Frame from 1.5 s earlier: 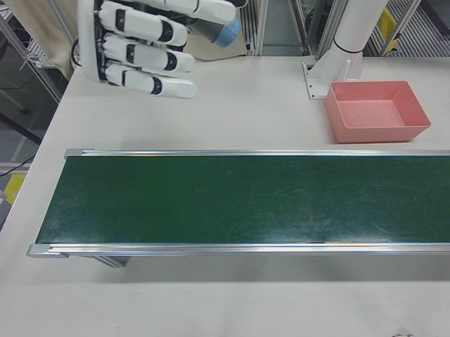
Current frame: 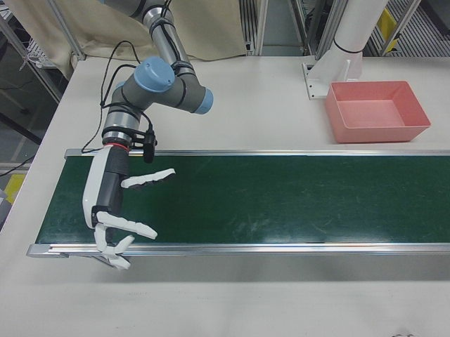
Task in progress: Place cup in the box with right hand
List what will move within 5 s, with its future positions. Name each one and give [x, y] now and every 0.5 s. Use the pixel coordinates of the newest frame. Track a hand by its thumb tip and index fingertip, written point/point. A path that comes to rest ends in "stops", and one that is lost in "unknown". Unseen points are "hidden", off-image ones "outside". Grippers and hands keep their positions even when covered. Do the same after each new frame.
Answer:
white five-fingered robot hand: [174, 171]/[156, 236] [220, 163]/[204, 229] [266, 155]/[252, 221] [302, 154]/[289, 220] [316, 170]/[301, 231] [319, 181]/[305, 236] [316, 187]/[303, 237] [322, 174]/[305, 236] [326, 165]/[312, 230] [327, 162]/[315, 226] [325, 164]/[314, 226]

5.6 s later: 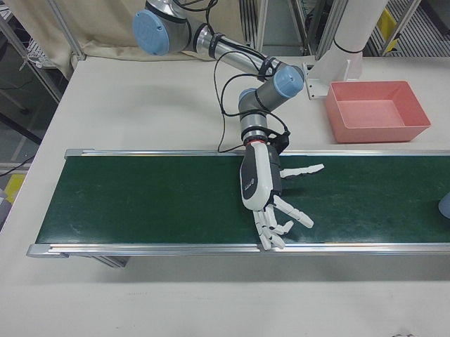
blue plastic cup: [449, 198] [440, 198] [425, 198] [404, 198] [382, 198] [360, 198] [338, 197] [318, 196] [304, 195] [291, 194] [332, 144]
white five-fingered robot hand: [323, 166]/[312, 226] [321, 169]/[309, 228] [320, 171]/[309, 230] [322, 171]/[311, 230] [324, 170]/[314, 229] [327, 170]/[316, 228] [328, 170]/[318, 228] [327, 170]/[317, 229] [320, 170]/[308, 226] [309, 169]/[296, 223] [345, 121]/[343, 167]

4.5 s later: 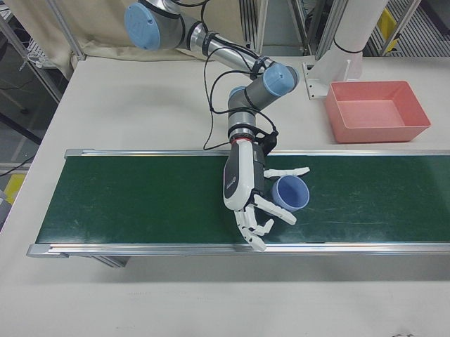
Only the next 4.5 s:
blue plastic cup: [290, 194] [334, 142] [377, 90] [406, 55] hidden hidden hidden hidden [342, 106] [342, 106]
white five-fingered robot hand: [309, 169]/[295, 223] [347, 120]/[345, 165] [385, 70]/[395, 107] [408, 41]/[426, 72] [400, 57]/[416, 91] [392, 74]/[405, 109] [392, 70]/[400, 104] [386, 63]/[392, 103] [342, 77]/[352, 134] [218, 128]/[207, 186]

